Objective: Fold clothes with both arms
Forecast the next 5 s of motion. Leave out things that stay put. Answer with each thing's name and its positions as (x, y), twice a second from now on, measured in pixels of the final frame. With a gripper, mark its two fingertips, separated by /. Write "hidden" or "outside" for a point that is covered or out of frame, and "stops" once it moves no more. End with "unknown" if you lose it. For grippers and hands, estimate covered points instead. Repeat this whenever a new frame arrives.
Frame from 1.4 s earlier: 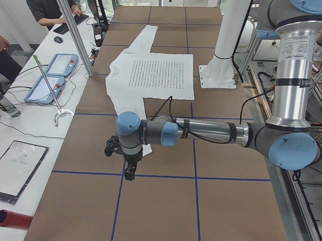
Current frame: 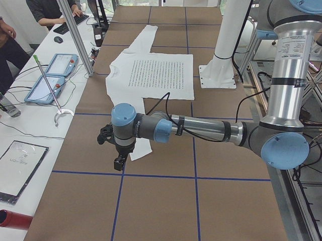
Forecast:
robot's left gripper: (122, 169)/(131, 153) (118, 165)/(128, 151) (116, 164)/(127, 149) (116, 163)/(127, 148) (116, 162)/(126, 147) (115, 161)/(126, 146) (114, 160)/(125, 145) stops
robot's right gripper: (165, 3)/outside (161, 13)/(161, 9) (156, 22)/(155, 18) (152, 26)/(151, 22) (152, 28)/(150, 24) (152, 28)/(151, 25) (151, 28)/(151, 27) (149, 26)/(149, 26) (143, 23)/(143, 23) (136, 23)/(136, 23) (130, 30)/(130, 30)

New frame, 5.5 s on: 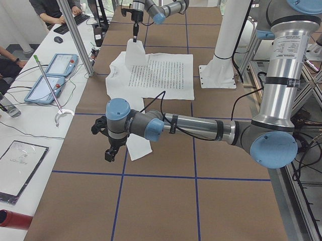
robot's left gripper: (113, 159)/(123, 145) (113, 160)/(124, 145) (112, 159)/(123, 144) (112, 159)/(123, 145) (116, 154)/(122, 139) (137, 146)/(137, 131) (144, 152)/(143, 139) (141, 159)/(141, 145) (142, 160)/(142, 148) stops
robot's right gripper: (136, 46)/(136, 46) (135, 68)/(135, 68) (143, 87)/(142, 85) (145, 89)/(143, 83) (142, 77)/(142, 70) (139, 53)/(140, 47) (140, 38)/(140, 32) (143, 32)/(142, 27) stops

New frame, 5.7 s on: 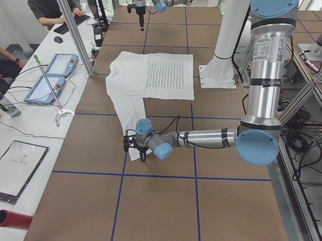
white long-sleeve printed shirt: (145, 86) (145, 86) (145, 86) (145, 86) (145, 86) (146, 86) (146, 83) (147, 81) (148, 79) (149, 76) (150, 74)
robot's left gripper: (143, 160)/(142, 151) (143, 159)/(142, 151) (143, 158)/(142, 152) (143, 158)/(143, 152) (143, 156)/(143, 153) (142, 151)/(142, 150) (138, 131)/(138, 130) (128, 91)/(128, 90) (137, 51)/(136, 50) (143, 36)/(143, 36) (144, 44)/(144, 44)
robot's right gripper: (143, 32)/(143, 27) (143, 32)/(143, 27) (143, 32)/(143, 27) (143, 32)/(143, 27) (143, 31)/(143, 27) (143, 31)/(143, 26) (147, 28)/(147, 24) (154, 26)/(154, 21) (157, 25)/(157, 21) stops

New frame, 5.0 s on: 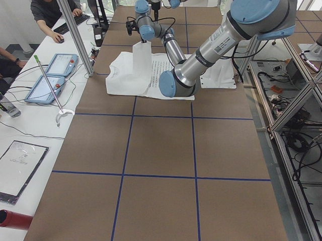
robot's left gripper: (144, 44)/(144, 43) (156, 50)/(155, 49) (160, 55)/(159, 48) (162, 60)/(161, 51) (164, 67)/(163, 57) (164, 69)/(163, 60) stops
robot's right gripper: (157, 26)/(157, 21) (156, 26)/(157, 22) (156, 27)/(156, 22) (156, 29)/(157, 25) (165, 40)/(165, 35) (178, 50)/(179, 45) (186, 57)/(186, 51) (187, 58)/(187, 52) (188, 59)/(189, 53) stops

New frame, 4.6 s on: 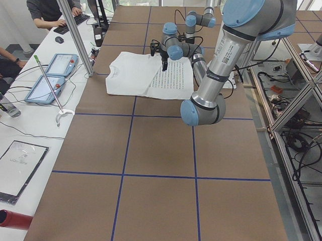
robot's left gripper: (163, 71)/(163, 61) (164, 72)/(163, 62) (164, 72)/(163, 62) (163, 73)/(163, 63) (163, 75)/(163, 65) (174, 86)/(173, 76) (190, 95)/(187, 86) (193, 99)/(190, 90) (193, 102)/(190, 94) (192, 101)/(191, 96) (193, 101)/(191, 97)

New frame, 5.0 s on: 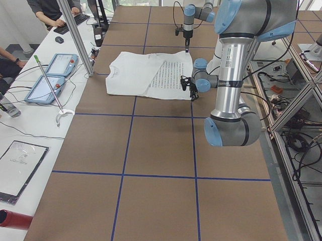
white long-sleeve printed shirt: (150, 75) (151, 74) (152, 73) (155, 74) (158, 75) (161, 76) (156, 77) (154, 77) (152, 76) stops
robot's left gripper: (193, 101)/(191, 97) (193, 97)/(192, 97) (196, 85)/(196, 85) (206, 77)/(206, 76) (215, 72)/(215, 72) (197, 68)/(196, 68) (174, 71)/(174, 71) (156, 77)/(156, 77) (138, 84)/(138, 83) (133, 88)/(133, 88) (130, 94)/(130, 94)
robot's right gripper: (187, 53)/(187, 53) (186, 53)/(187, 53) (187, 47)/(187, 47) (198, 40)/(198, 39) (201, 36)/(201, 36) (185, 36)/(185, 36) (165, 36)/(165, 36) (149, 39)/(149, 39) (141, 42)/(141, 42) (136, 44)/(136, 44) (135, 47)/(135, 47)

